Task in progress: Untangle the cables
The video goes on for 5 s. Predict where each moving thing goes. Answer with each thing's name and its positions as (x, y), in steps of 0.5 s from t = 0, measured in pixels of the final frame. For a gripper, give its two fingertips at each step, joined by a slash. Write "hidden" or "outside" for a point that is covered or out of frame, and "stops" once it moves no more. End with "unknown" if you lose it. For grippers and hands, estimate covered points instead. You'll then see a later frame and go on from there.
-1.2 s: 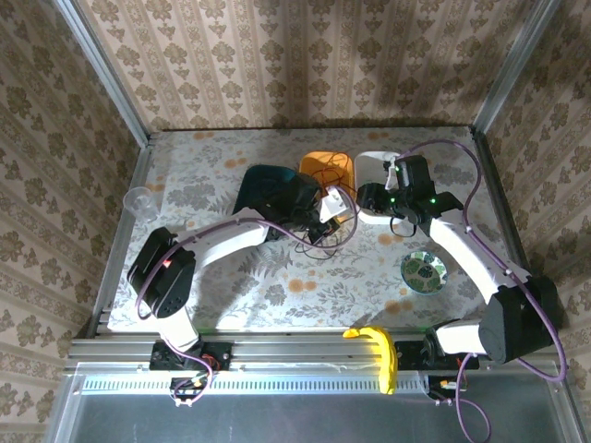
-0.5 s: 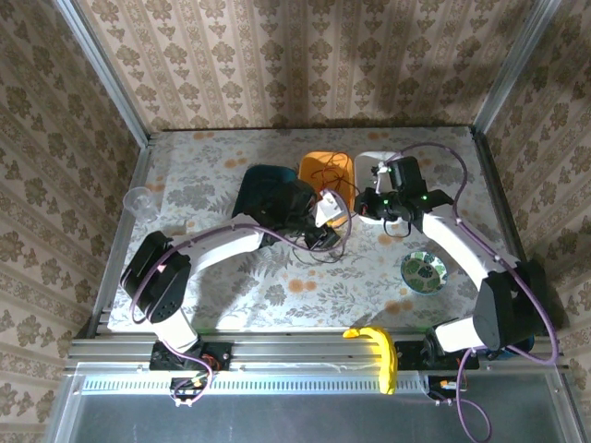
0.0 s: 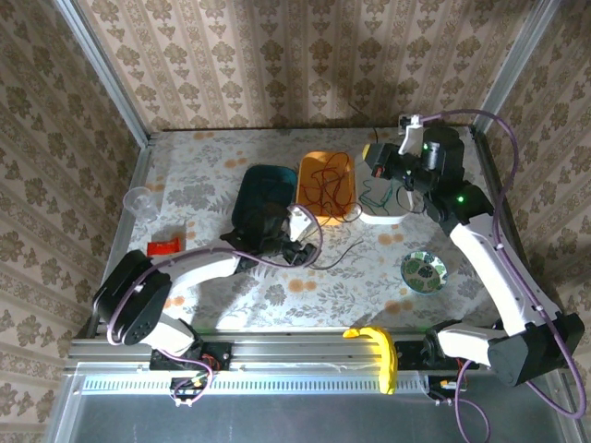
thin black cable: (352, 180) (297, 160) (283, 176) (272, 189) stops
thin black cable: (326, 250) (323, 247) (323, 247) (323, 247) (323, 247) (323, 247) (325, 249) (318, 243) (283, 210) (261, 195) (265, 201)
robot's left gripper: (301, 231)/(318, 249) (241, 211)/(270, 215) (189, 219)/(220, 212) (218, 212)/(250, 215) (282, 210)/(306, 226) (307, 218)/(325, 235) (311, 220)/(319, 228) (323, 210)/(324, 211) (270, 166)/(270, 167) (248, 167)/(249, 167) (263, 197)/(274, 202)
robot's right gripper: (366, 149)/(366, 149) (310, 115)/(310, 115) (274, 158)/(274, 158) (276, 186)/(292, 190) (309, 172)/(328, 175) (358, 185)/(377, 192) (363, 184)/(381, 191) (364, 185)/(382, 192) (363, 184)/(381, 192) stops

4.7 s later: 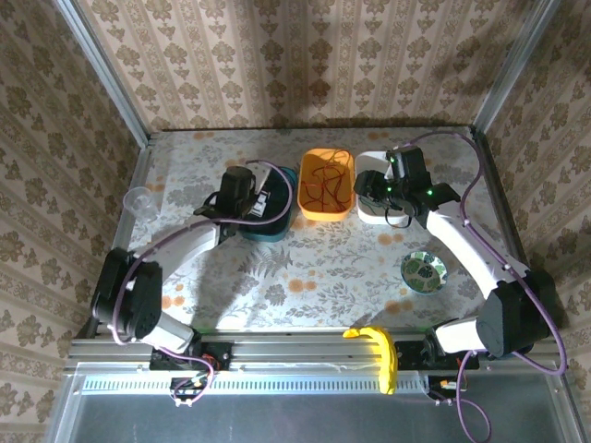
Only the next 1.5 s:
robot's left gripper: (258, 185)/(258, 185) (255, 182)/(280, 193) (187, 195)/(223, 193) (160, 229)/(192, 222)
robot's right gripper: (359, 184)/(377, 191) (361, 184)/(379, 191) (396, 191)/(421, 199) (402, 206)/(435, 210)

